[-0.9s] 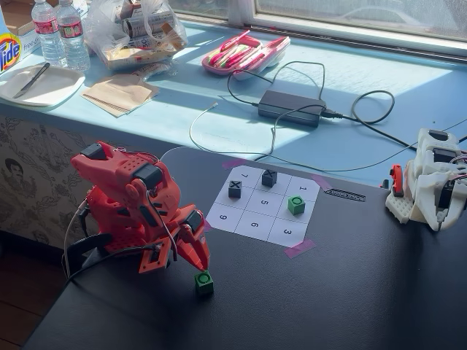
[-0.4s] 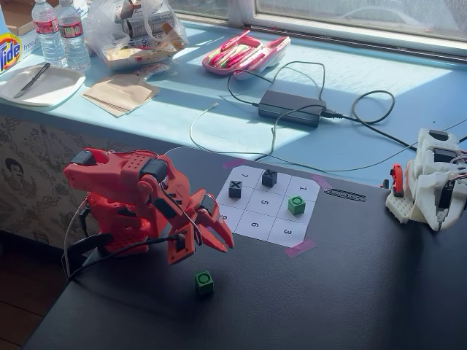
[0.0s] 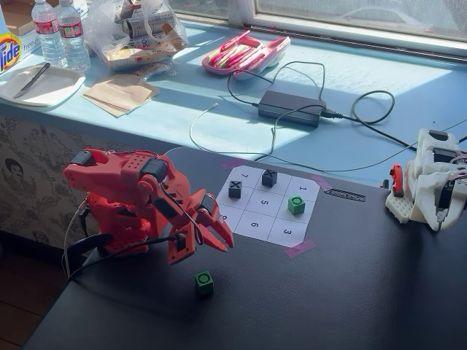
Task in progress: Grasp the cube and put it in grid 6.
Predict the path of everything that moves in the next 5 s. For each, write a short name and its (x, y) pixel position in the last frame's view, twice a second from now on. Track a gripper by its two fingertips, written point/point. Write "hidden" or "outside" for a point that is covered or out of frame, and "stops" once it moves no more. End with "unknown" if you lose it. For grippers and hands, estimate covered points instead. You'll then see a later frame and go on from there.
green cube with O mark: (204, 283) (204, 283) (204, 283) (204, 283) (204, 283) (204, 283) (204, 283) (203, 283) (215, 263) (230, 236) (243, 227)
left red gripper: (225, 251)/(232, 246) (225, 251)/(232, 246) (225, 251)/(232, 246) (230, 239)/(236, 234) (215, 239)/(226, 233) (185, 251)/(211, 245) (186, 270)/(216, 261) (190, 286)/(213, 276) (204, 268)/(224, 258) (222, 241)/(239, 233) (235, 233)/(252, 222)

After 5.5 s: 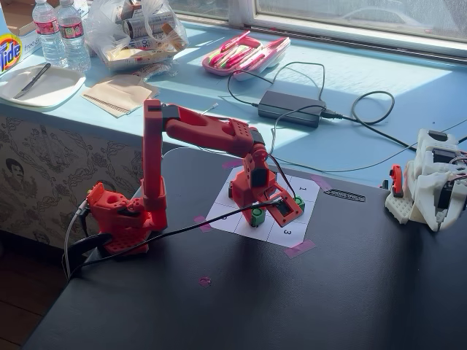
left red gripper: (249, 224)/(266, 211) (247, 219)/(267, 203) (236, 254)/(254, 245) (224, 273)/(235, 270) (215, 270)/(218, 269) (213, 269)/(217, 268) (210, 270)/(214, 268) (213, 266)/(216, 264) (215, 261)/(218, 258) (219, 256)/(223, 253) (226, 248)/(229, 245)

